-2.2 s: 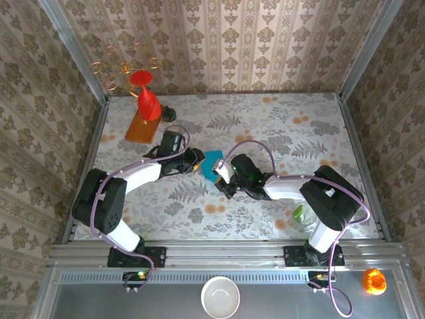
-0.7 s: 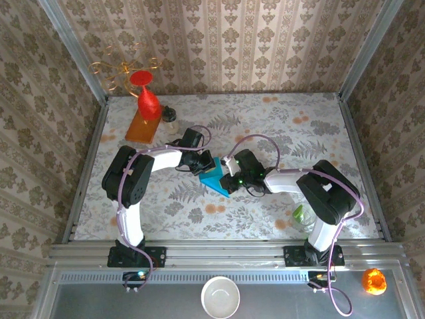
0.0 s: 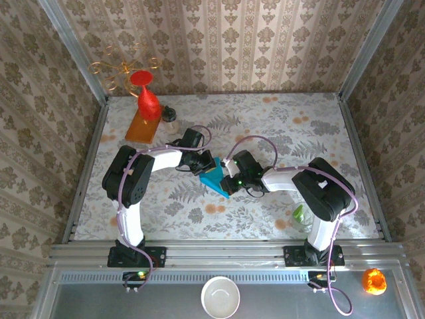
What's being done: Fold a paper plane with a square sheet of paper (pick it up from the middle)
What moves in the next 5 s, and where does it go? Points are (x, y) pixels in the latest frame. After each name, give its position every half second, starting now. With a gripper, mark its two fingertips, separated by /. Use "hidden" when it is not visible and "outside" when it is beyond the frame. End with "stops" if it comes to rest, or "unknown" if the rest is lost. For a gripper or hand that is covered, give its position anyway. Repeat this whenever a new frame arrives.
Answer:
robot's left gripper: (214, 168)/(215, 167) (209, 165)/(212, 163) (210, 178)/(211, 177) (211, 178)/(212, 177) (208, 181)/(209, 180) stops
robot's right gripper: (222, 184)/(222, 184) (221, 183)/(222, 183) (221, 183)/(222, 183) (221, 183)/(222, 183) (221, 182)/(222, 182) (221, 183)/(223, 182) (226, 176)/(229, 176) (217, 187)/(218, 186) stops

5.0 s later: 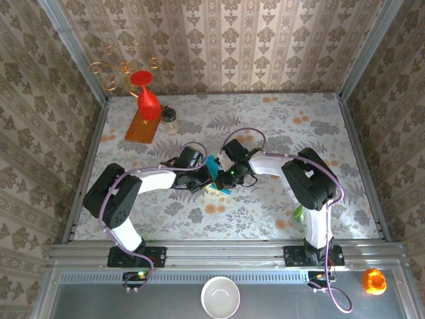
robot's left gripper: (211, 182)/(211, 182) (210, 183)/(211, 183) (210, 183)/(210, 183) (208, 182)/(209, 182) (208, 182)/(209, 182) (209, 181)/(209, 181) (209, 180)/(209, 180) (211, 180)/(211, 180) (214, 179)/(214, 179) (197, 178)/(197, 178) (188, 175)/(190, 174)
robot's right gripper: (218, 187)/(219, 187) (219, 187)/(220, 187) (225, 189)/(226, 189) (223, 188)/(224, 188) (223, 189)/(224, 189) (234, 191)/(235, 191) (222, 183)/(223, 183) stops

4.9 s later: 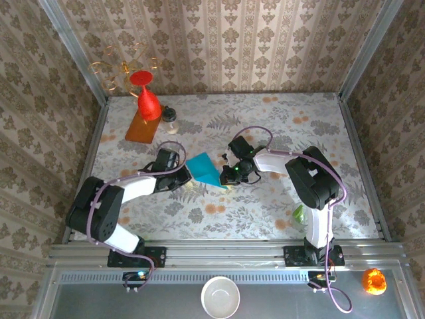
robot's left gripper: (189, 177)/(190, 177) (190, 179)/(198, 173) (195, 180)/(201, 174) (196, 180)/(201, 175) (200, 177)/(203, 173) (201, 174)/(204, 170) (205, 173)/(206, 172) (204, 171)/(205, 171) stops
robot's right gripper: (223, 183)/(224, 183) (215, 175)/(220, 175) (218, 178)/(221, 179) (218, 179)/(221, 179) (218, 178)/(221, 179) (218, 178)/(221, 179) (217, 178)/(221, 178) (222, 172)/(232, 169) (213, 178)/(218, 173) stops

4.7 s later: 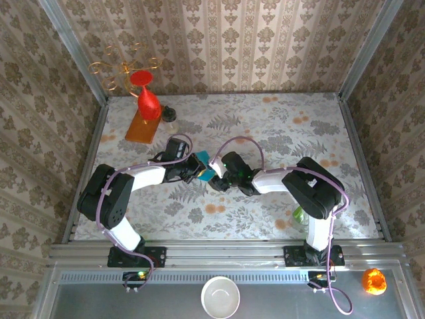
robot's left gripper: (205, 169)/(205, 169) (204, 170)/(205, 169) (202, 171)/(205, 166) (192, 174)/(198, 166) (195, 179)/(202, 171) (197, 177)/(204, 171) (198, 177)/(205, 171) (198, 177)/(205, 171) (198, 178)/(205, 171) (198, 178)/(205, 171) (196, 169)/(202, 163)

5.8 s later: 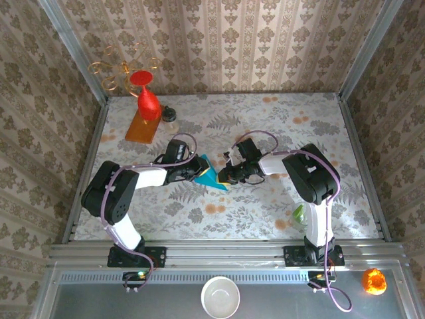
robot's right gripper: (217, 181)/(218, 181) (218, 182)/(219, 182) (218, 181)/(221, 182) (220, 183)/(223, 184) (222, 183)/(224, 183) (222, 183)/(225, 183) (225, 181)/(231, 181) (223, 184)/(229, 184) (226, 184)/(229, 184) stops

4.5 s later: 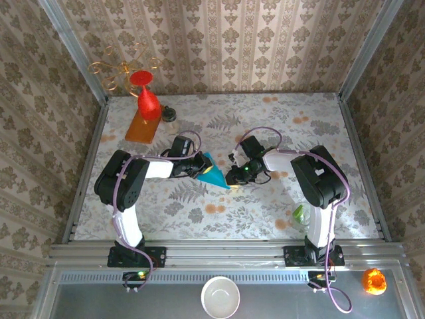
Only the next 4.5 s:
robot's right gripper: (227, 184)/(229, 184) (227, 184)/(229, 184) (227, 184)/(229, 184) (223, 175)/(229, 175) (219, 174)/(225, 173) (221, 174)/(225, 173) (221, 174)/(225, 173) (222, 174)/(225, 173) (222, 173)/(224, 173) (223, 170)/(226, 170)

